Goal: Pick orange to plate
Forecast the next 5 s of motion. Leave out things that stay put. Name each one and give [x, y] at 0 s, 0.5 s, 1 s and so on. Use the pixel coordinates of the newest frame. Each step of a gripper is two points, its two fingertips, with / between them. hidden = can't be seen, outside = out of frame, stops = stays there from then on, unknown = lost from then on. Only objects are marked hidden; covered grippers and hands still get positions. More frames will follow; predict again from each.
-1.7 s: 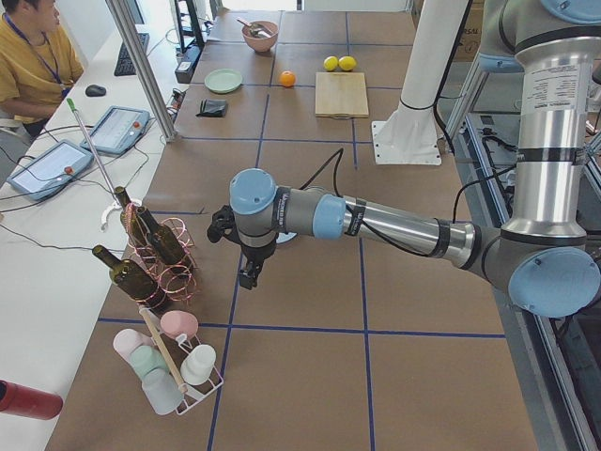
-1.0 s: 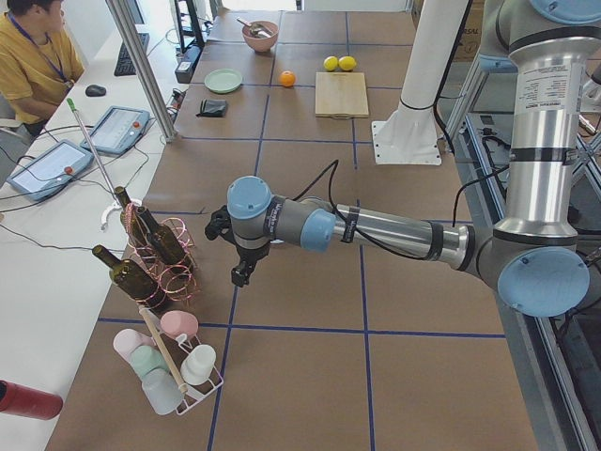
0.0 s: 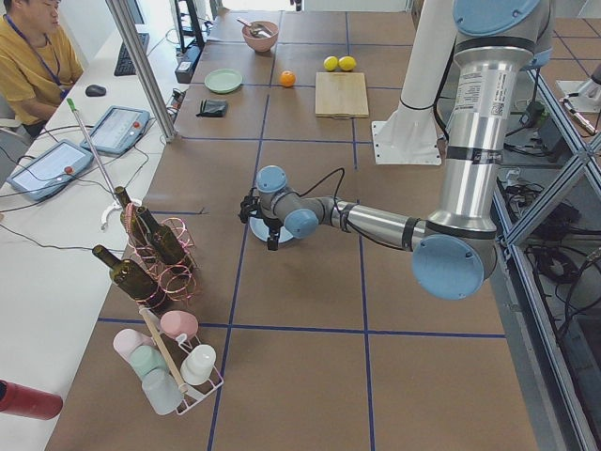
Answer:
light blue plate: [274, 225] [274, 225] [274, 191] [276, 155] [285, 145] [294, 136] stops
robot's left gripper: [274, 248]/[279, 226] [273, 252]/[276, 234] [273, 235]/[274, 233] [277, 165]/[277, 164] [291, 142]/[291, 141] [296, 150]/[295, 150] [297, 150]/[296, 138] [296, 149]/[295, 130] stops
robot's right gripper: [297, 11]/[292, 6] [298, 12]/[292, 7] [298, 13]/[292, 8] [297, 14]/[291, 9] [294, 20]/[288, 15] [294, 33]/[289, 28] [289, 54]/[288, 47] [287, 73]/[286, 64] [286, 79]/[286, 69] [286, 81]/[286, 71] [286, 83]/[285, 74]

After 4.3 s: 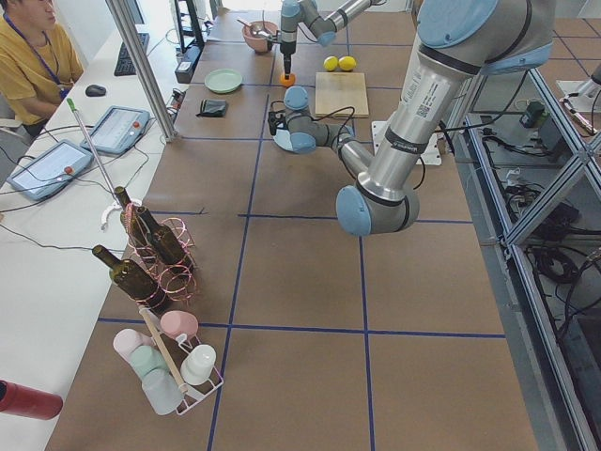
orange: [287, 79] [287, 79] [288, 83] [289, 97] [291, 110] [292, 121] [292, 126] [292, 131] stops
robot's left gripper: [296, 148]/[295, 129] [296, 148]/[295, 129] [296, 148]/[295, 128] [297, 146]/[295, 125] [297, 136]/[297, 114] [292, 137]/[292, 113] [292, 138]/[291, 115] [292, 138]/[291, 115] [287, 163]/[291, 140] [261, 219]/[274, 196] [240, 277]/[260, 251]
robot's right gripper: [286, 80]/[285, 70] [286, 82]/[285, 72] [287, 85]/[286, 75] [285, 85]/[284, 77] [284, 108]/[286, 102] [291, 133]/[294, 127] [290, 139]/[293, 131] [291, 126]/[295, 117] [288, 67]/[291, 61] [284, 24]/[283, 17] [288, 1]/outside

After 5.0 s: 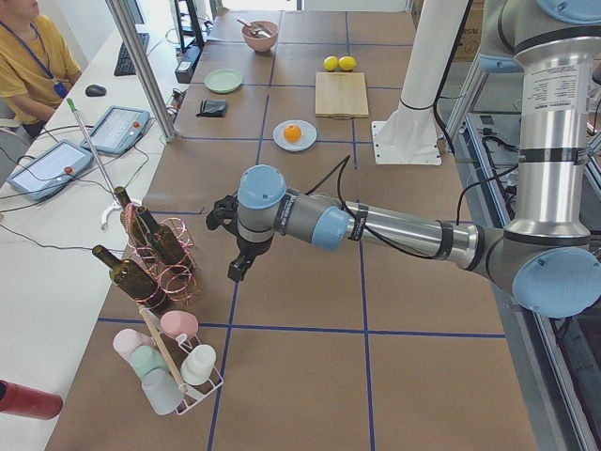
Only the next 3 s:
robot's left gripper: [240, 277]/[260, 251] [249, 290]/[266, 260] [260, 302]/[275, 271] [253, 299]/[269, 268] [257, 298]/[272, 266] [258, 301]/[272, 269] [257, 310]/[270, 278]
robot's right gripper: [288, 1]/outside outside [299, 1]/outside [300, 2]/outside [297, 6]/outside stops

